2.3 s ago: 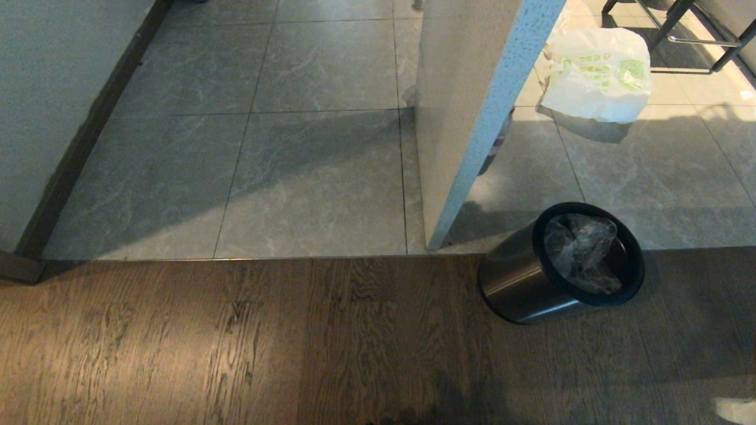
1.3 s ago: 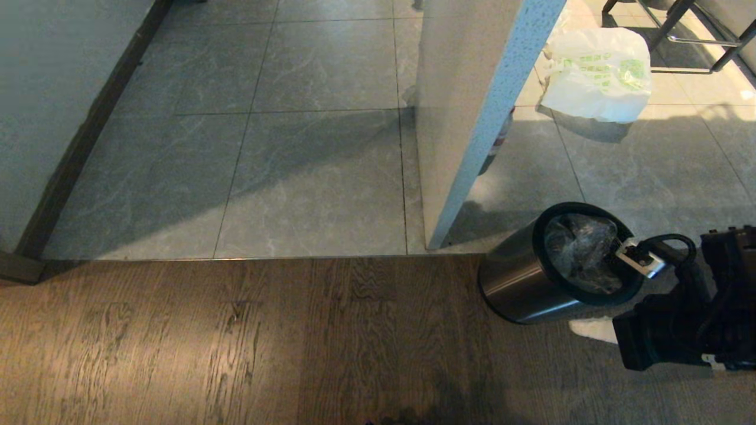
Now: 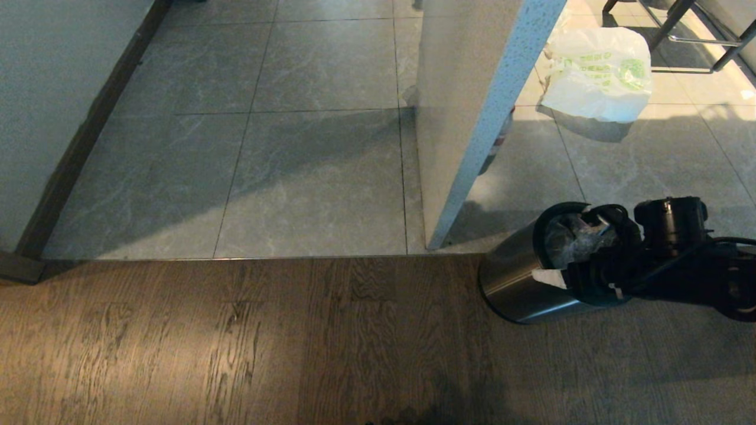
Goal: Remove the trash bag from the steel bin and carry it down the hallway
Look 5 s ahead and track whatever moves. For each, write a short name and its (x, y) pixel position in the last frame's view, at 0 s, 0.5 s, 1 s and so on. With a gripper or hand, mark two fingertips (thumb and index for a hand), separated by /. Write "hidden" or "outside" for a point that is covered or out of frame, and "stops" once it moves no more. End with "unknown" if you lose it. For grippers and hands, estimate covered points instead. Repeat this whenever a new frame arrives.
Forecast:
steel bin outer sleeve with black rim: (561, 263) (561, 263) (561, 263) (564, 263) (567, 263) (581, 261) (596, 258) (615, 254) (646, 243) (671, 233) (691, 225)
robot's right gripper: (533, 273)/(568, 262) (517, 267)/(554, 255) (509, 266)/(546, 254) (520, 265)/(535, 260) (531, 256)/(540, 253) (548, 260)/(557, 256) (569, 255)/(579, 251) (588, 247)/(598, 241) (618, 232)/(629, 225) (673, 221)/(686, 213) (746, 192)/outside

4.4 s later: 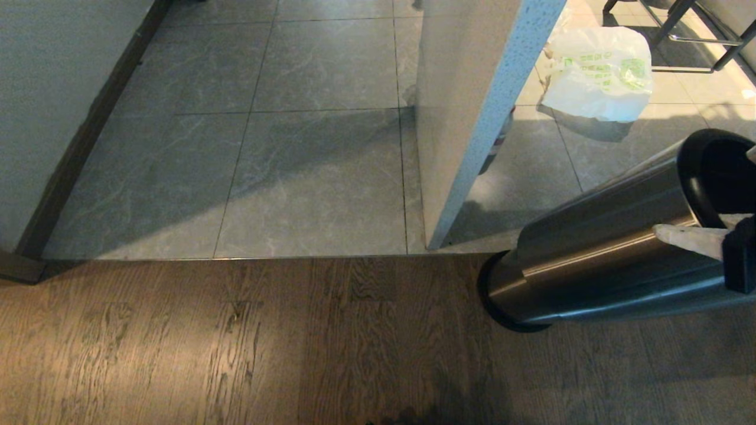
steel bin outer sleeve with black rim: (667, 235) (687, 227) (709, 243) (719, 286) (715, 292) (709, 295) (704, 305) stops
robot's right gripper: (660, 222)/(672, 214) (730, 198)/(745, 189) outside outside (751, 233)/outside (725, 249)/(737, 251) (709, 256)/(741, 262) (714, 252)/outside (686, 244)/(687, 244) (652, 258)/(653, 258) (615, 282)/(624, 277)

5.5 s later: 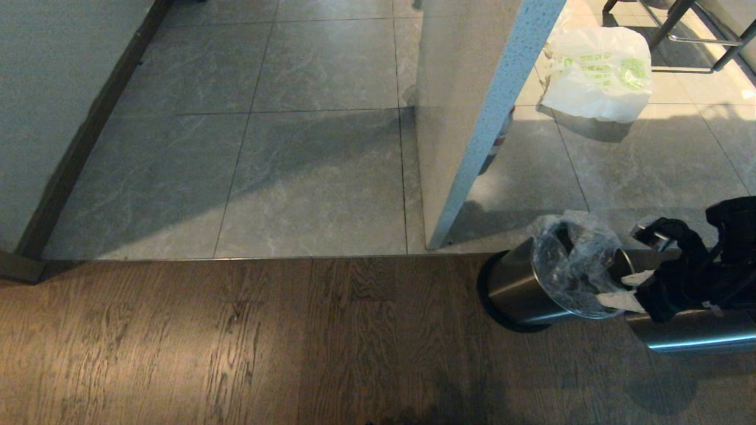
robot's right gripper: (599, 297)/(622, 278) (601, 310)/(628, 283) (588, 311)/(616, 283) (581, 314)/(611, 288) (572, 308)/(602, 282) (568, 300)/(598, 275) (563, 292)/(593, 269) (557, 288)/(588, 267) (540, 272)/(570, 254) (544, 269)/(565, 258) (555, 265)/(556, 265)

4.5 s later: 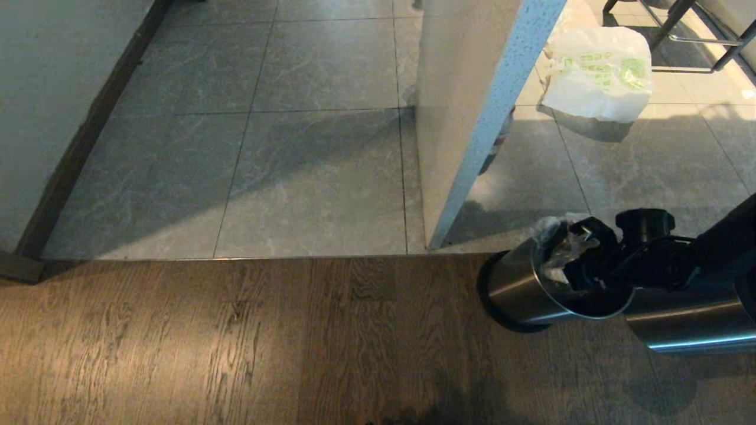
clear plastic trash bag: (568, 256) (570, 257) (577, 256) (603, 245) (641, 239) (665, 248) (670, 274) (671, 311) (671, 342) stops
robot's right gripper: (543, 270)/(565, 258) (555, 265)/(556, 265) (567, 247)/(568, 247) (608, 235)/(609, 234) (658, 231)/(660, 231) (724, 260)/(726, 259) outside outside outside outside outside

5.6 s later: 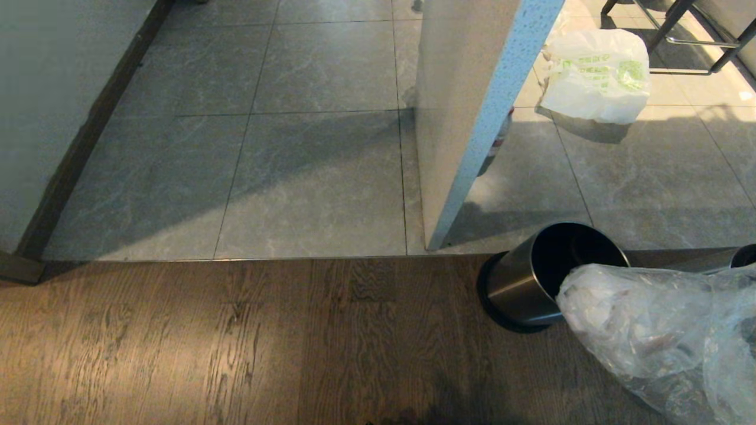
steel bin outer sleeve with black rim: (704, 306) (703, 307) (702, 311) (696, 320) (691, 329) (679, 340) (671, 352) (671, 352) (671, 352) (676, 351) (693, 349)
clear plastic trash bag: (673, 341) (673, 342) (673, 344) (673, 358) (673, 373) (669, 368) (676, 380) stops
human hand: outside outside outside outside outside outside outside outside (230, 59)/(220, 72) (356, 8)/(350, 17) (434, 21)/(425, 28)

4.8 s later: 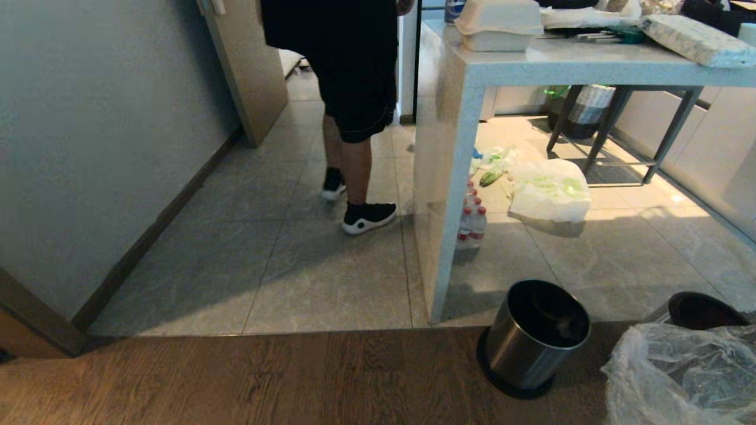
steel bin outer sleeve with black rim: (682, 349) (708, 347) (728, 340) (741, 334) (746, 333) (748, 334) hidden hidden hidden hidden hidden
clear plastic trash bag: (683, 381) (675, 381) (673, 380) (674, 380) (670, 380) (674, 380) (669, 380) (677, 382) (666, 381) (674, 388) (677, 391)
human hand: (409, 8)/(400, 14) (454, 29)/(445, 37) (480, 29)/(471, 37) (517, 27)/(509, 36) (526, 26)/(517, 35) (518, 24)/(513, 33) (520, 24)/(522, 35) (540, 37)/(542, 48) (556, 52)/(558, 64) (571, 47)/(574, 59) (582, 46)/(587, 59)

